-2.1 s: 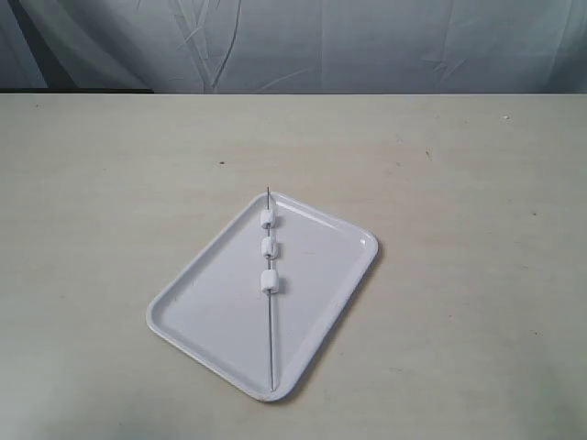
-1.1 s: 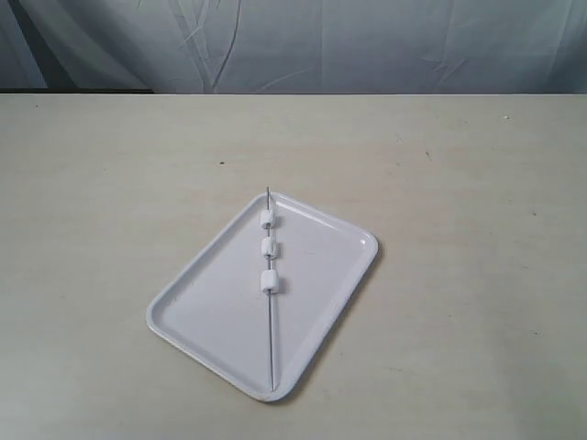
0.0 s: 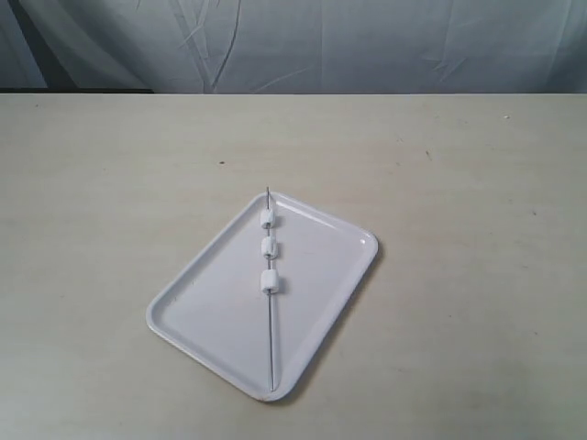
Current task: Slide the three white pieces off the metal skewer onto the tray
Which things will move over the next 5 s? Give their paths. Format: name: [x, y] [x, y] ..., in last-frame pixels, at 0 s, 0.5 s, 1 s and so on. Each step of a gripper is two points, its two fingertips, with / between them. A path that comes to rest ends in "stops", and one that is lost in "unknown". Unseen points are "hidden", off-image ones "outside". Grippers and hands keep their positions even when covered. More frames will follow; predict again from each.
thin metal skewer: [270, 289] [270, 289] [270, 289] [270, 289] [270, 289] [267, 289] [267, 289] [261, 283] [252, 282] [252, 287] [272, 311]
white marshmallow piece: [268, 218] [268, 218] [268, 218] [268, 218] [268, 218] [271, 218] [271, 218] [270, 215] [247, 210] [224, 205] [233, 218]
white marshmallow piece: [269, 247] [269, 247] [269, 247] [269, 247] [269, 247] [270, 247] [270, 247] [267, 244] [250, 240] [236, 240] [251, 259]
white marshmallow piece: [270, 281] [270, 281] hidden hidden [270, 281] [268, 280] [268, 280] [262, 276] [252, 275] [250, 280] [270, 306]
robot's left gripper: outside [124, 224]/[133, 224] [155, 273]/[174, 266] [170, 277]/[186, 267] [174, 276]/[189, 266] [177, 276]/[191, 265] [177, 273]/[191, 262] [178, 273]/[191, 261] [179, 271]/[192, 259] [181, 245]/[193, 228] [208, 248]/[218, 227]
robot's right gripper: outside [370, 229]/[389, 229] [259, 301]/[288, 302] [251, 336]/[281, 337] [241, 348]/[272, 352] [244, 346]/[262, 349] [244, 346]/[266, 351] [248, 354]/[252, 355] [250, 355]/[251, 355] [267, 363]/[268, 363] [318, 419]/[319, 418]

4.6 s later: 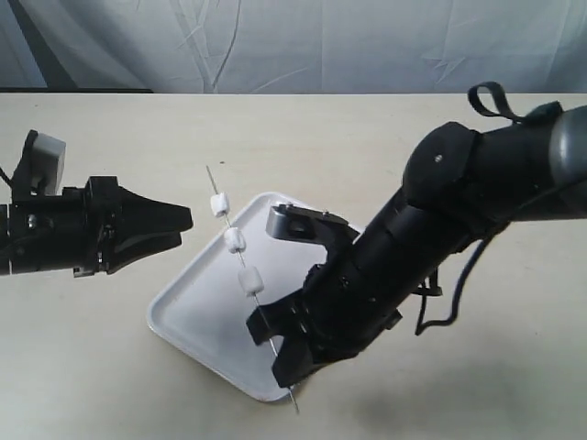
thin metal skewer: [252, 289] [272, 311] [266, 314] [255, 317] [263, 329] [292, 368] [304, 346] [310, 331] [310, 323] [311, 305] [305, 294]
white marshmallow piece: [219, 204] [233, 217] hidden hidden hidden hidden hidden [238, 289] [248, 300] [256, 303] [256, 303]
white marshmallow piece: [234, 240] [250, 259] [242, 261] [230, 264] [235, 274] [260, 312] [278, 289] [288, 274] [290, 265] [295, 247] [293, 237]
white marshmallow piece: [250, 281] [271, 307] [265, 311] [254, 315] [262, 327] [291, 368] [303, 346] [309, 331] [309, 322] [310, 303] [305, 292]
robot's left gripper: [181, 237]/[192, 218] [215, 245]/[226, 223] [219, 231]/[229, 208] [219, 238]/[230, 217] [224, 231]/[228, 222] [211, 209]/[216, 201] [208, 278]/[215, 273] [245, 269]/[257, 258] [239, 294]/[262, 279] [260, 276]/[273, 254] [268, 264]/[280, 239]
robot's right gripper: [279, 376]/[280, 376] [318, 421]/[320, 420] [314, 435]/[315, 434] [302, 438]/[303, 438] outside outside outside outside outside [335, 424]/[336, 424] [321, 414]/[322, 413]

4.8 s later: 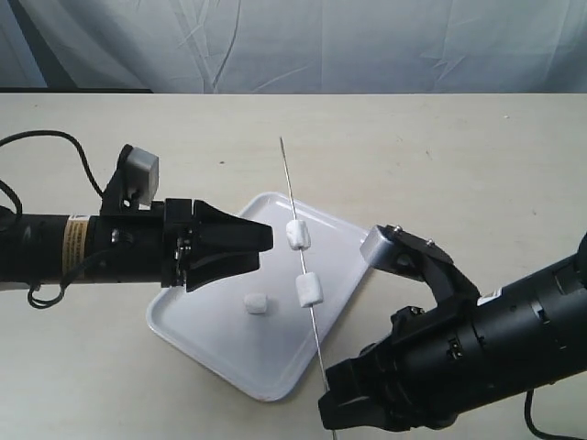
thin metal skewer: [310, 291] [299, 297] [292, 299] [293, 297] [296, 297] [302, 326] [316, 367] [308, 318] [293, 249] [285, 247] [276, 250]
white marshmallow piece: [298, 235] [285, 240] [278, 242] [279, 240] [281, 239] [268, 218] [206, 233] [257, 312] [267, 328] stops
white marshmallow piece: [309, 290] [298, 295] [291, 297] [292, 295] [296, 295] [302, 325] [316, 367] [307, 317] [292, 245] [283, 242] [274, 245]
robot's left gripper: [260, 262]/[272, 239] [282, 253]/[294, 227] [287, 245]/[293, 230] [288, 244]/[292, 234] [289, 239]/[292, 231] [278, 217]/[281, 209] [216, 232]/[221, 227] [235, 273]/[251, 265] [257, 248]/[264, 234] [259, 241]/[266, 226] [266, 246]/[274, 231]
robot's right gripper: [326, 415]/[327, 414] [313, 425]/[314, 425] [312, 428]/[313, 428] [314, 421]/[315, 421] [318, 424]/[319, 423] outside outside outside [299, 349]/[300, 349] [293, 358]/[294, 358] [282, 364]/[283, 364]

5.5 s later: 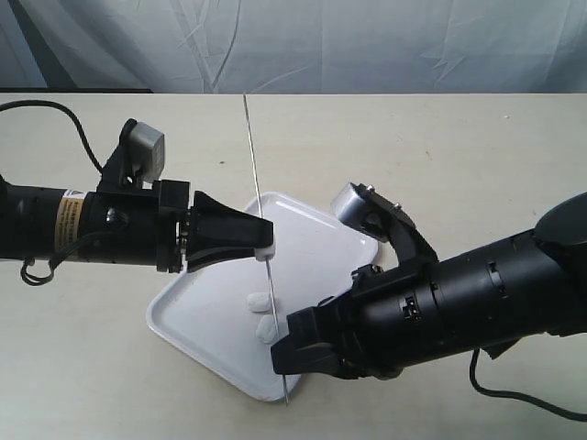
thin metal skewer: [266, 249] [269, 253] [288, 317] [300, 343] [304, 300] [301, 292] [296, 288] [313, 281] [336, 271] [360, 262] [373, 256]
white marshmallow piece: [264, 245] [266, 243] [260, 193] [218, 216] [231, 294] [237, 313] stops
robot's left gripper: [267, 245]/[272, 236] [269, 238]/[272, 232] [262, 188]/[265, 182] [214, 188]/[218, 183] [219, 288]/[235, 288] [231, 296]/[246, 294] [221, 271]/[235, 269] [136, 184]/[144, 192] outside outside outside
robot's right gripper: [277, 360]/[278, 360] [280, 372]/[281, 372] outside outside [315, 407]/[316, 407] [333, 376]/[333, 376] [307, 344]/[337, 332] [289, 182]/[324, 170] outside [484, 234]/[519, 203] [478, 316]/[508, 283]

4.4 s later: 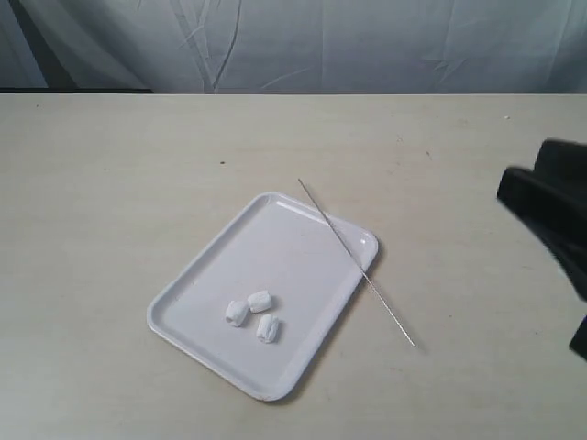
thin metal skewer: [357, 263] [373, 256] stops
robot's right gripper: [499, 182]/[537, 153] [478, 315]/[508, 282] [562, 237]/outside outside outside outside outside stops

